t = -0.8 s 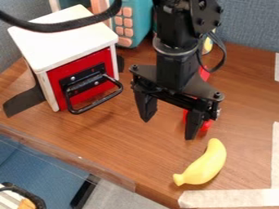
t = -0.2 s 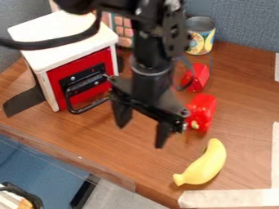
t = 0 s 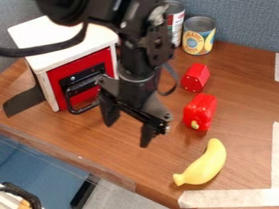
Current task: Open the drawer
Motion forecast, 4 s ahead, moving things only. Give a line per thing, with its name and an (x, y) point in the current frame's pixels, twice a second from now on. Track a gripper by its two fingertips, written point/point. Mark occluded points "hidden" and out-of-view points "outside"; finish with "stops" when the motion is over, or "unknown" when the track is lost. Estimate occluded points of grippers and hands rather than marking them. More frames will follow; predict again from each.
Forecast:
red-fronted wooden drawer: (68, 64) (68, 64) (68, 64) (69, 65) (70, 67) (74, 71) (89, 89) (97, 95) (97, 99)
black robot gripper: (108, 126)/(144, 147) (93, 111)/(121, 134) (86, 103)/(108, 125) (91, 106)/(107, 123) (96, 110)/(107, 121) (104, 117)/(111, 124) (123, 139)/(129, 147) (134, 145)/(142, 154) (129, 152)/(139, 163)

